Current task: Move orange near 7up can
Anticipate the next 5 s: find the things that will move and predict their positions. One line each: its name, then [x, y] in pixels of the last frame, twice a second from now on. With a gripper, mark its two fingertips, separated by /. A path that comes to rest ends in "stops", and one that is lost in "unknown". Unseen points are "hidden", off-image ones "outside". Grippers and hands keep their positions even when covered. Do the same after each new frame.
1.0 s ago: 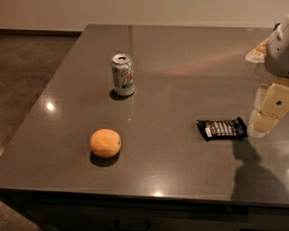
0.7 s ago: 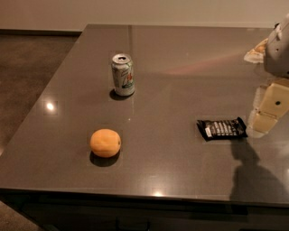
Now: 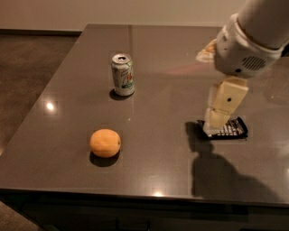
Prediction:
orange: [105, 143] [105, 143] [105, 143] [105, 143] [105, 143] [105, 143] [105, 143] [106, 140] [109, 131] [117, 110] [125, 100]
robot gripper: [209, 132]/[198, 59] [181, 145]/[164, 72] [153, 165]/[133, 88] [121, 178]/[104, 100] [110, 179]/[94, 105] [107, 177]/[93, 108] [107, 168]/[96, 118] [106, 155]/[100, 124] [109, 145]/[103, 116] [115, 123]/[115, 97] [121, 111]/[124, 87]

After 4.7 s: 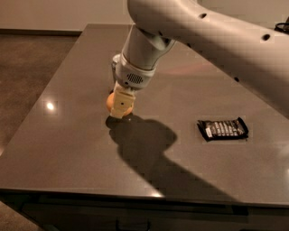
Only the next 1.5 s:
orange: [120, 103] [128, 98] [134, 95] [137, 92]
robot gripper: [116, 115]/[118, 90] [124, 109]/[126, 85] [129, 105]/[132, 82] [132, 103]/[135, 80]

